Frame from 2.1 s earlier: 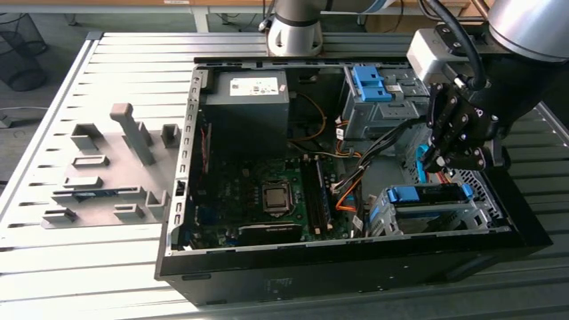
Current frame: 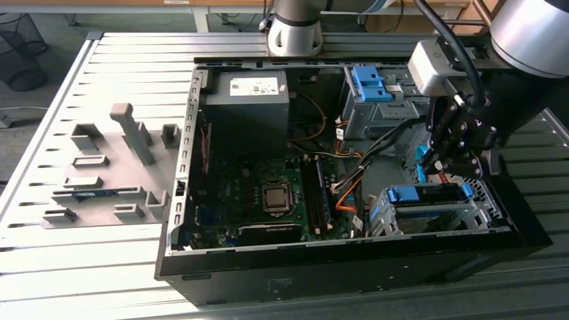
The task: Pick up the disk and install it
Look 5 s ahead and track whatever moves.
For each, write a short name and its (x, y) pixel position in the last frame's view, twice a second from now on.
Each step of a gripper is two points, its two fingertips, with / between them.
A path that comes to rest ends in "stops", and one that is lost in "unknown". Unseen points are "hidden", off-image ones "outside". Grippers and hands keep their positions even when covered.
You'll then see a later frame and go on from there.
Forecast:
gripper: (431, 163)/(433, 167) (431, 164)/(433, 168) (431, 164)/(433, 168) (431, 164)/(433, 168) (431, 165)/(433, 169) (432, 170)/(434, 174) (433, 172)/(434, 176) (433, 175)/(435, 179) stops

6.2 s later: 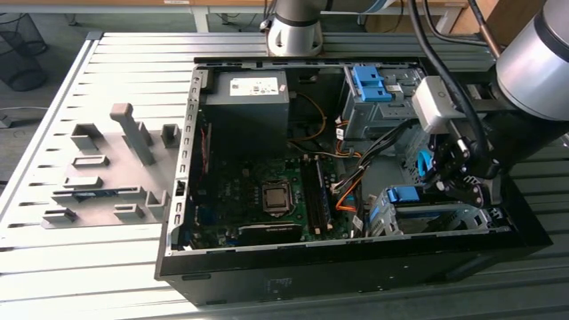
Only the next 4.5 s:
gripper: (433, 179)/(435, 183) (433, 180)/(434, 184) (433, 181)/(434, 185) (432, 181)/(434, 185) (432, 180)/(434, 186) (432, 178)/(435, 187) (434, 175)/(438, 184) (439, 170)/(442, 179) (440, 168)/(444, 177) (442, 172)/(442, 172)

